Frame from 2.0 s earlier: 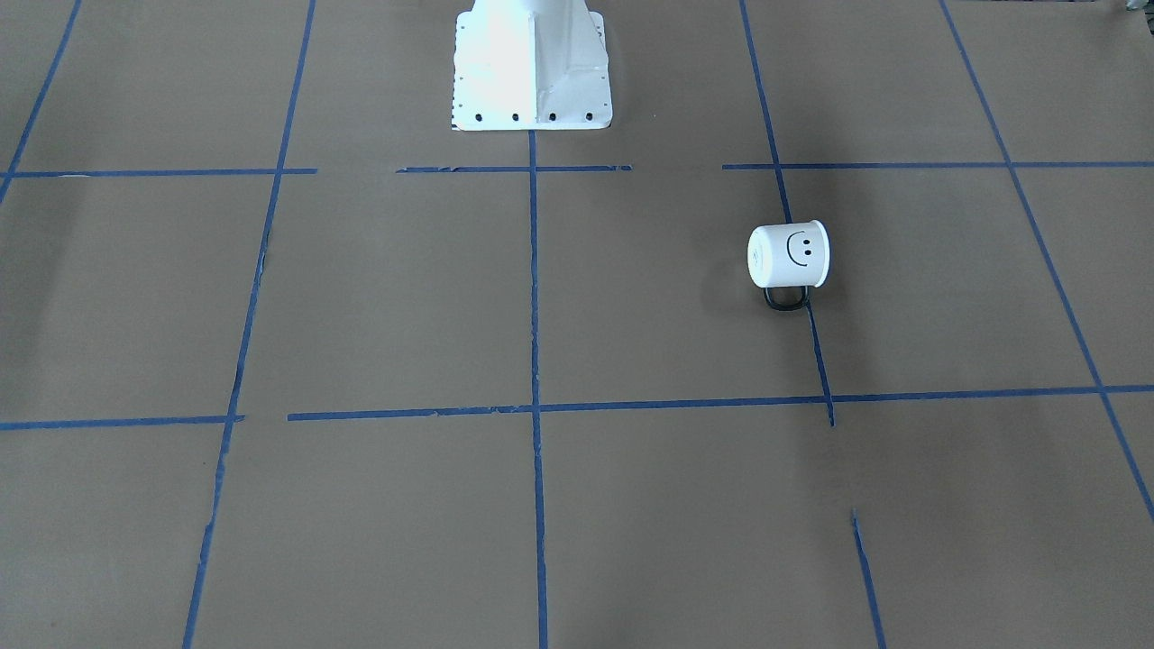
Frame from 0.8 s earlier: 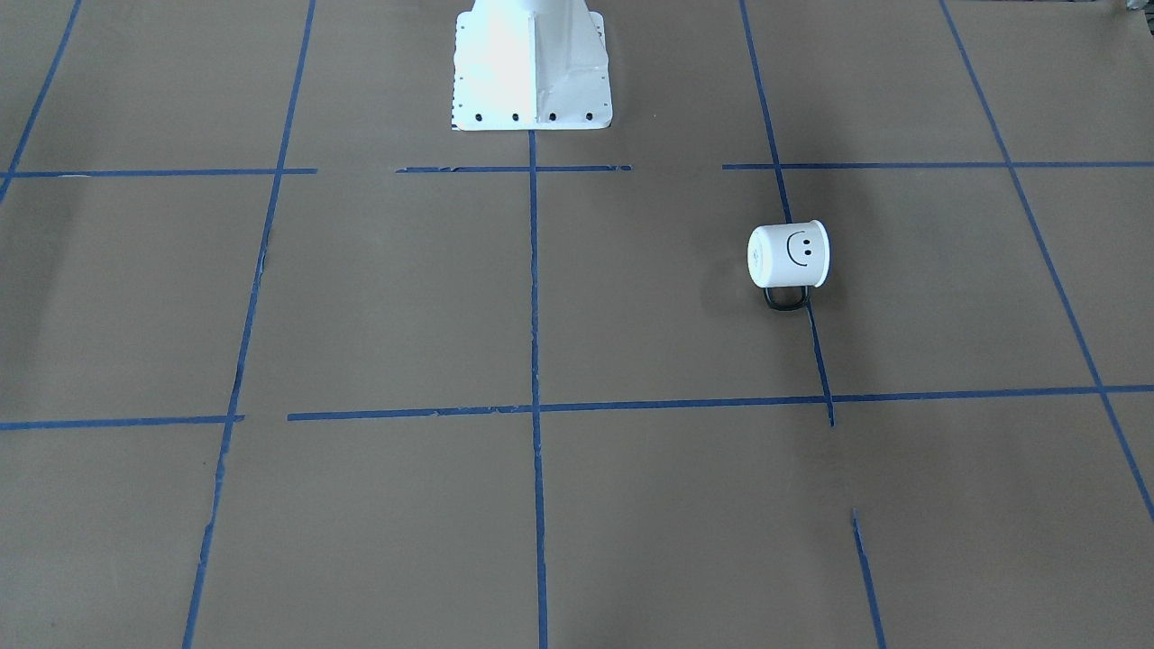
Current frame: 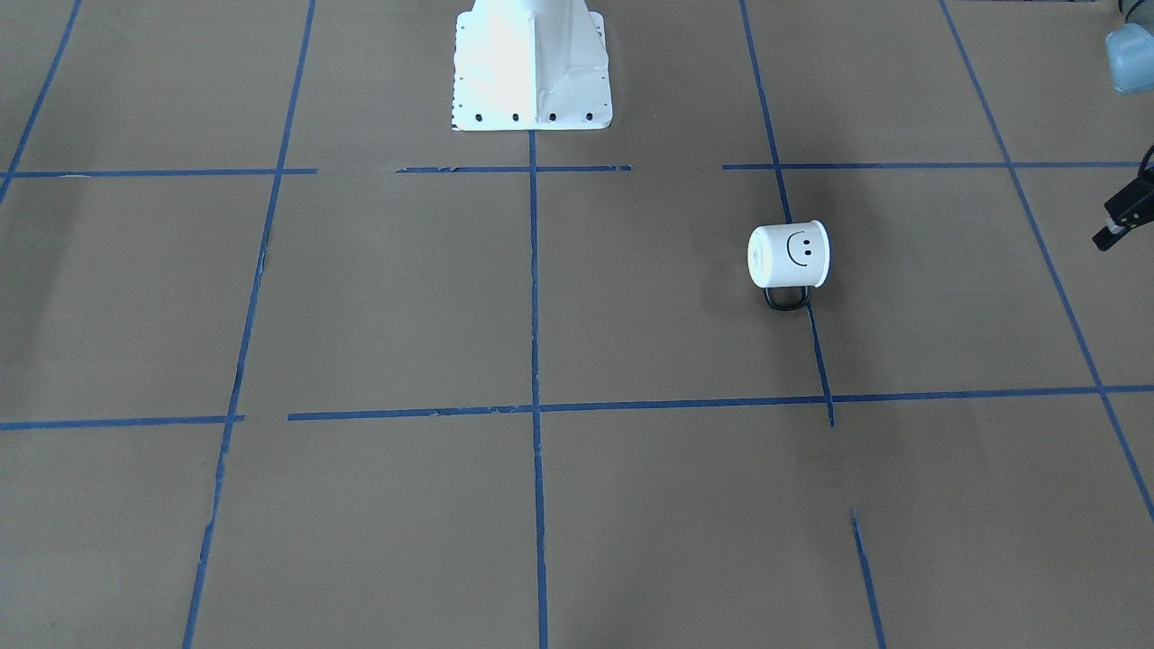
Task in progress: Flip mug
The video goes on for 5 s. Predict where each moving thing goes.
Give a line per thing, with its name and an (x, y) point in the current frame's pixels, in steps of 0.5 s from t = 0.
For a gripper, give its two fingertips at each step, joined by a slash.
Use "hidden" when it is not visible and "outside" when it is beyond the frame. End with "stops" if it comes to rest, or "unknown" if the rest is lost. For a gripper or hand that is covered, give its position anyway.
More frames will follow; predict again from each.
white smiley mug with black handle: (788, 258) (788, 258) (788, 258) (788, 258) (788, 258) (785, 258) (763, 256) (742, 255) (713, 256) (645, 266) (577, 277)
robot's left gripper: outside/(1103, 243) (1061, 245)/(1012, 241) (957, 245)/(918, 242) (884, 246)/(856, 230) (846, 263)/(821, 241) (814, 255)/(791, 232) (780, 241)/(768, 227) (742, 225)/(740, 223) (711, 225)/(710, 223) (660, 226)/(657, 226) (549, 256)/(545, 257)

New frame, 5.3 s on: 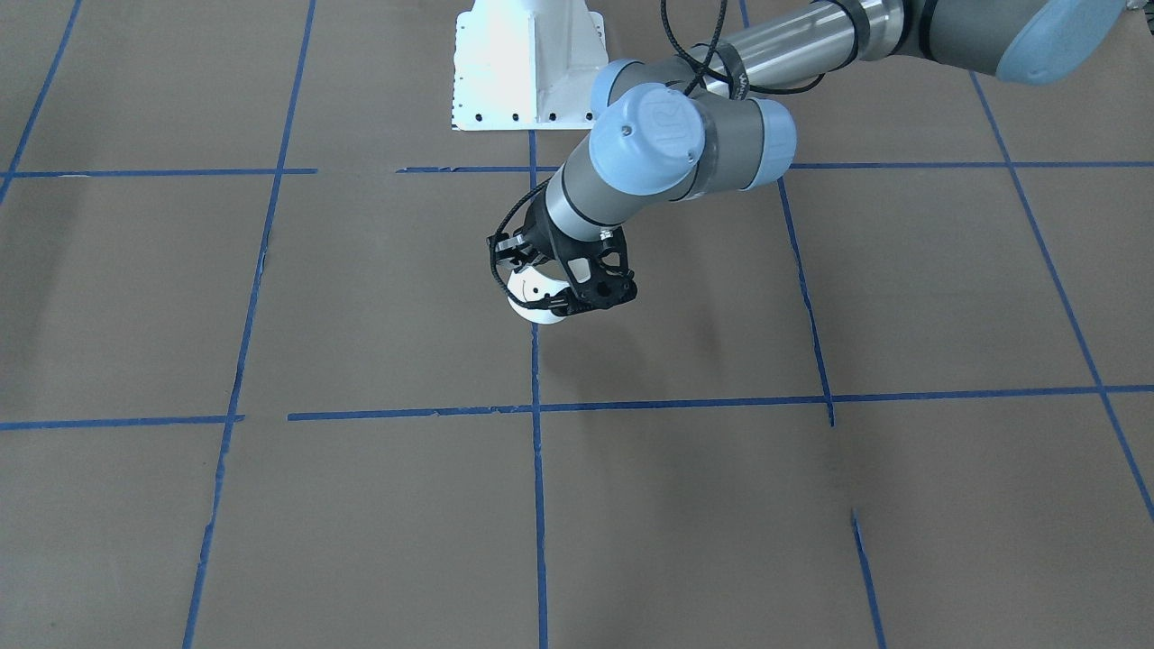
white smiley mug with black handle: (539, 283) (536, 273) (533, 264) (530, 254) stops
robot's left gripper: (521, 269)/(516, 270) (522, 254)/(517, 255) (512, 243)/(505, 244) (528, 232)/(468, 238) (641, 230)/(574, 227) (899, 283)/(829, 267) (1148, 276)/(1072, 259) outside outside stops

